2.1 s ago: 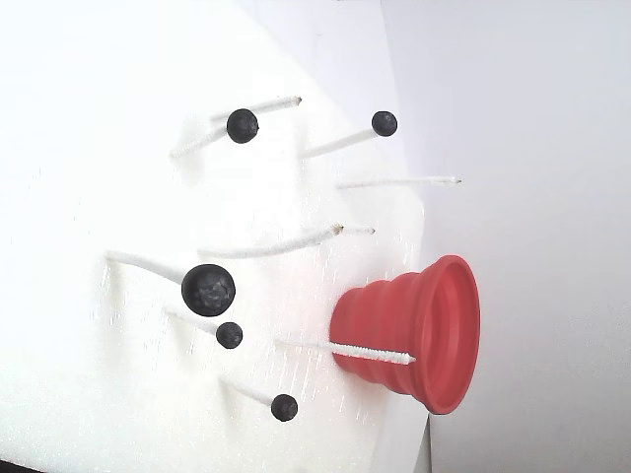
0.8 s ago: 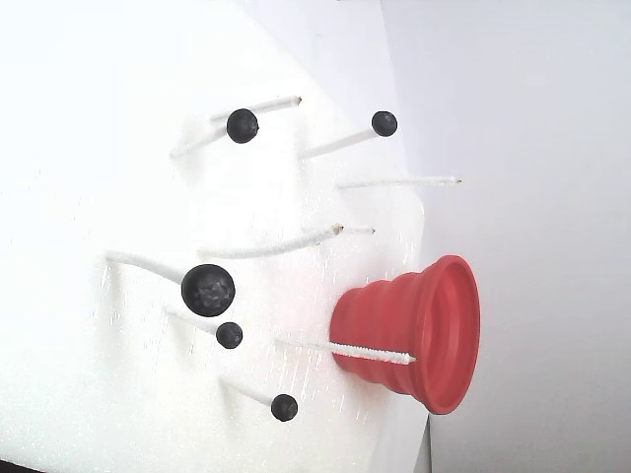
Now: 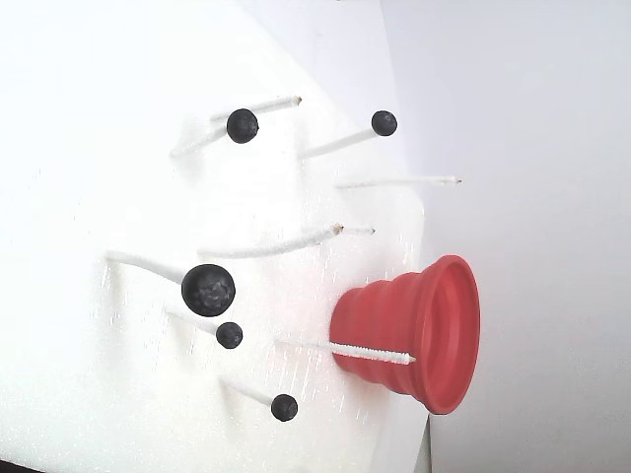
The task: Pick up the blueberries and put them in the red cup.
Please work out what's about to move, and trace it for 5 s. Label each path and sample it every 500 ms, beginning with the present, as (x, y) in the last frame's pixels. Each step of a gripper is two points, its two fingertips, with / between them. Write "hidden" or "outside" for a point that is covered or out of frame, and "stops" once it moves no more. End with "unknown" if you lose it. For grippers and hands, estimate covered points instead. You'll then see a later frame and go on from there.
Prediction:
gripper with pink fingertips: outside outside outside outside outside outside outside outside outside (459, 439)/(482, 444) (402, 422)/(430, 426)

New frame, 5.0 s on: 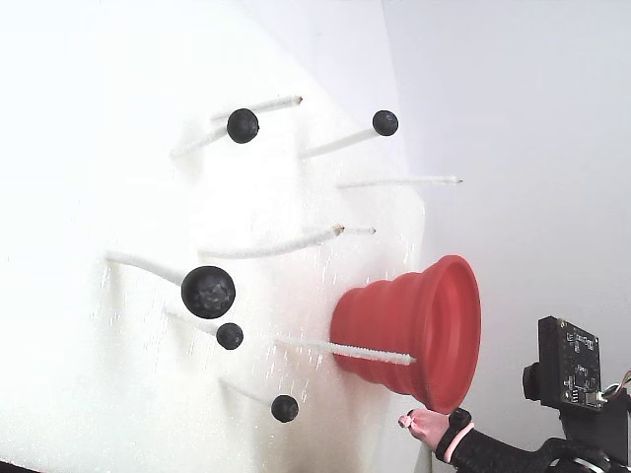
gripper with pink fingertips: (402, 422)/(430, 426) (363, 424)/(392, 425) (334, 423)/(367, 418) (302, 416)/(338, 411) (278, 410)/(316, 404) (264, 408)/(302, 402) (253, 407)/(290, 400) (243, 406)/(277, 398) (250, 404)/(277, 398) (270, 408)/(296, 402) (303, 414)/(326, 409)

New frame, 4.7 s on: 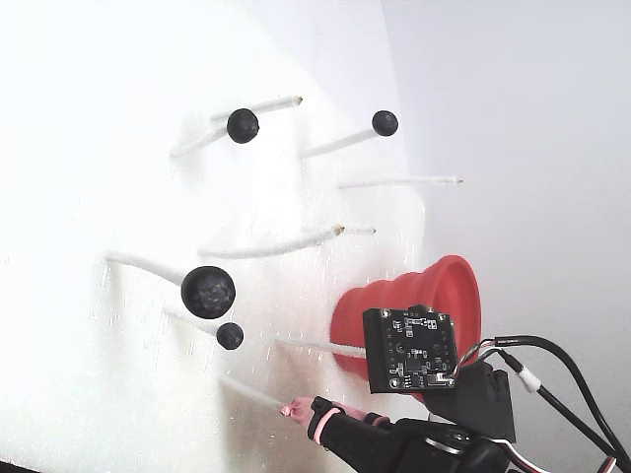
gripper with pink fingertips: (283, 410)/(309, 404) (316, 417)/(338, 412) (348, 423)/(368, 420) (385, 406)/(402, 405) (423, 382)/(436, 385) (461, 358)/(471, 365) (456, 348)/(468, 357) (463, 348)/(478, 358) (450, 355)/(471, 362) (414, 365)/(444, 366) (369, 368)/(407, 366)

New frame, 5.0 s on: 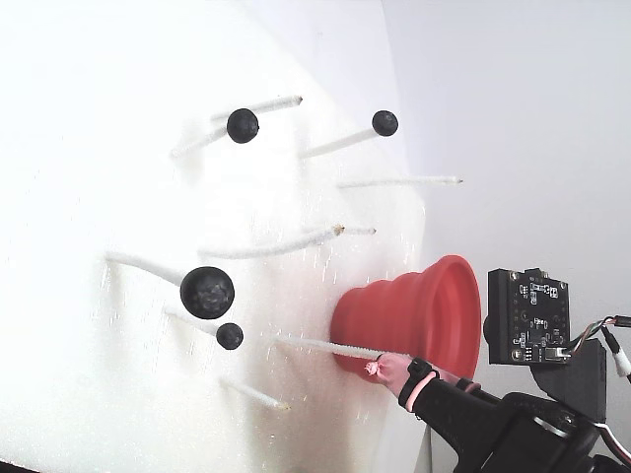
gripper with pink fingertips: (369, 368)/(407, 366) (328, 363)/(373, 359) (271, 355)/(320, 347) (243, 342)/(292, 335) (218, 336)/(268, 329) (196, 329)/(246, 324) (183, 323)/(232, 320) (182, 325)/(226, 321) (185, 336)/(222, 329) (197, 348)/(233, 340) (242, 352)/(274, 345)

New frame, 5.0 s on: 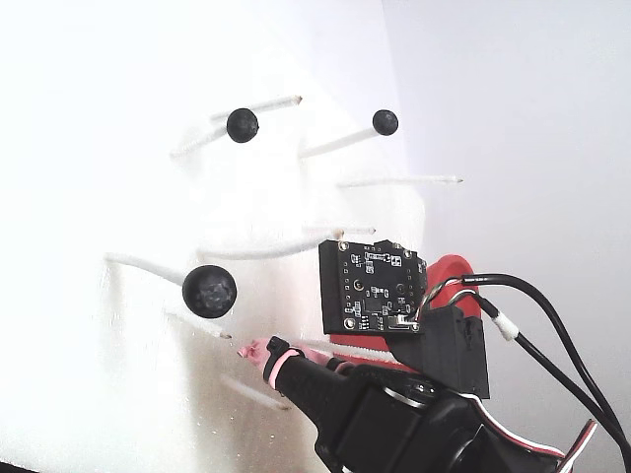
gripper with pink fingertips: (242, 352)/(274, 345) (288, 357)/(318, 351) (333, 365)/(359, 362) (389, 364)/(409, 366) (435, 356)/(450, 361) (464, 344)/(476, 353) (459, 333)/(471, 344) (451, 317)/(466, 330) (444, 293)/(461, 306) (437, 269)/(456, 282) (447, 235)/(474, 247)

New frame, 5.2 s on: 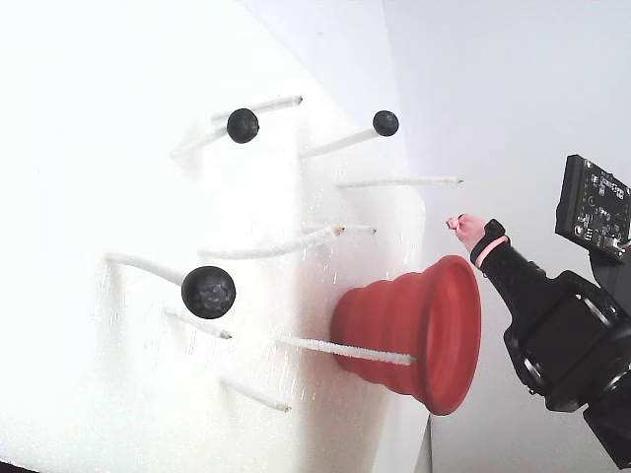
blueberry: (385, 123) (385, 123) (385, 123) (385, 123) (385, 123) (384, 123) (384, 122) (387, 124) (389, 125) (406, 130) (426, 136)
gripper with pink fingertips: (450, 223)/(479, 235) (397, 208)/(434, 212) (381, 182)/(420, 187) (369, 155)/(408, 161) (355, 129)/(395, 135) (344, 116)/(385, 122) (335, 112)/(377, 119) (343, 111)/(380, 117) (347, 111)/(382, 117) (363, 115)/(397, 122) (384, 120)/(415, 128)

